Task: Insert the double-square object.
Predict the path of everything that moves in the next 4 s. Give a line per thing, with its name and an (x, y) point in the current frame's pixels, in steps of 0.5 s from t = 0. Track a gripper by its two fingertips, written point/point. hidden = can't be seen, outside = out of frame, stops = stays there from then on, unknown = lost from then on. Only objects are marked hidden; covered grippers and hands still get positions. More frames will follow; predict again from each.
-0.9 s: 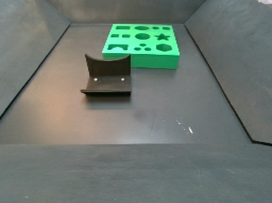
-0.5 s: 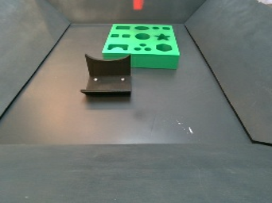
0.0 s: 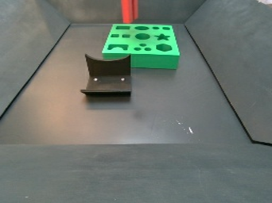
red double-square peg: (129, 6) (124, 10) (118, 13) (116, 14) (117, 14) (118, 14) (118, 15) (117, 17) (117, 22)
robot gripper: outside (123, 2)/(119, 0) (119, 3)/(117, 1) (115, 5)/(116, 2) (115, 5)/(117, 2) (116, 4)/(118, 1) (116, 6)/(118, 3) (115, 9)/(117, 6) (116, 16)/(117, 12)

